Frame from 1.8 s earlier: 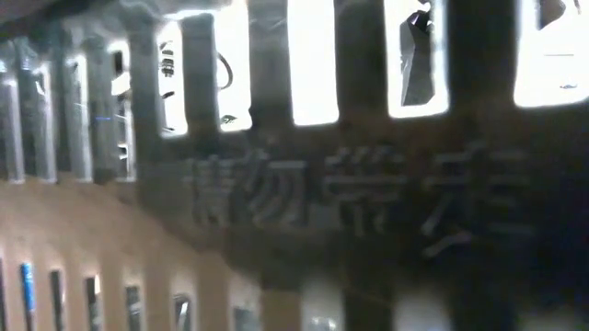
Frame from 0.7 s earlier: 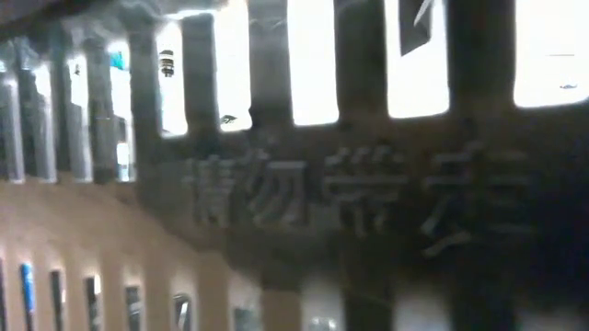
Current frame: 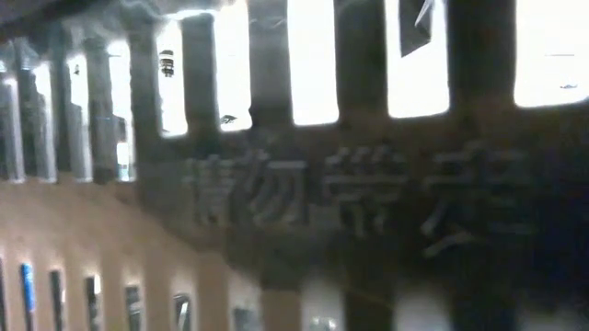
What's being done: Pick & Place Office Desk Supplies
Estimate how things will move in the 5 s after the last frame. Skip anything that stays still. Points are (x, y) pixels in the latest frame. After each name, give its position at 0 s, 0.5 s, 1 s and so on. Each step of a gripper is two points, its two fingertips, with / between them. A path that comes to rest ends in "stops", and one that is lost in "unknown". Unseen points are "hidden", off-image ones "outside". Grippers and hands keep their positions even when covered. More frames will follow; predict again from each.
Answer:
blue and teal packaged item: hidden (195, 33) (262, 74) (281, 324) stops
purple item: hidden hidden hidden hidden hidden hidden hidden hidden hidden (210, 40) (222, 39)
left gripper: outside (198, 41)/(225, 32) (235, 74)/(262, 60) (221, 87)/(258, 74) outside outside outside outside outside (189, 51)/(235, 55) (211, 45)/(279, 61)

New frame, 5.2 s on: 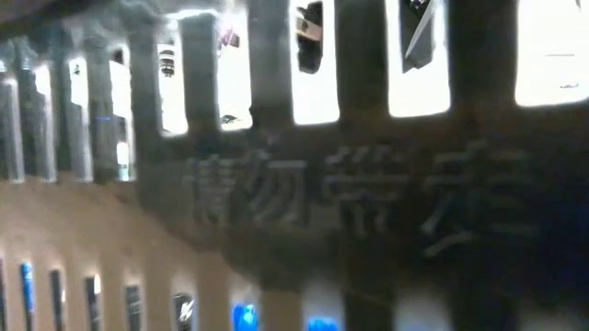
purple item: (230, 39) (209, 136) (187, 234) (170, 313) stops
left gripper: (225, 41)/(308, 64) outside outside outside outside outside outside outside outside (232, 63)/(296, 23) (235, 64)/(296, 35)

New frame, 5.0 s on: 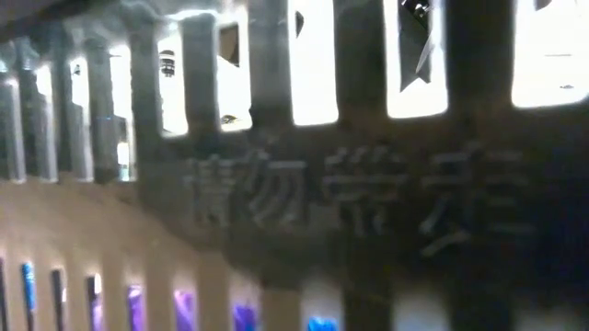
small blue item: (28, 285) (28, 285) (28, 285) (28, 285) (39, 287) (39, 287) (61, 203) (103, 91) hidden (205, 43) hidden
left gripper: (235, 64)/(296, 35) (189, 69)/(223, 55) outside outside outside outside outside (92, 97)/(124, 92) outside (191, 58)/(232, 59) outside

